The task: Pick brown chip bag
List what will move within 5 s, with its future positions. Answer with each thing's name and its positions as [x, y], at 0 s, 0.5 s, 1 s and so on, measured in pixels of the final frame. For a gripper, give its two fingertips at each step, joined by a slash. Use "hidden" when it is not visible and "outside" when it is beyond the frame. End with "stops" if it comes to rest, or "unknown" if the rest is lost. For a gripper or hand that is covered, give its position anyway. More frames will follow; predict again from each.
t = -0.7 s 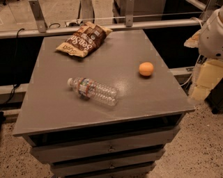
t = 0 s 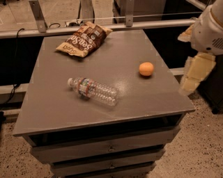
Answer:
brown chip bag: [84, 40] [84, 40] [84, 40] [84, 40] [84, 40] [84, 40] [84, 40] [84, 40] [84, 40] [83, 40] [79, 40]
robot gripper: [183, 93]/[179, 38] [164, 79]/[165, 30] [144, 65]/[150, 21] [128, 55]/[138, 16] [121, 53]/[131, 18] [111, 50]/[125, 22] [101, 48]/[115, 26] [93, 45]/[105, 30] [88, 42]/[98, 32] [86, 41]/[94, 34] [87, 40]/[91, 36]

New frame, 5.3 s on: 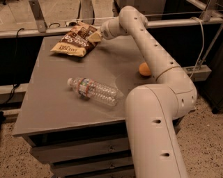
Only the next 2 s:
brown chip bag: [77, 40] [80, 39] [86, 36] [92, 34] [97, 31]
robot gripper: [88, 39]/[90, 37] [95, 33]/[96, 33] [102, 25]/[103, 26] [105, 18]/[107, 20] [106, 11]/[108, 14]

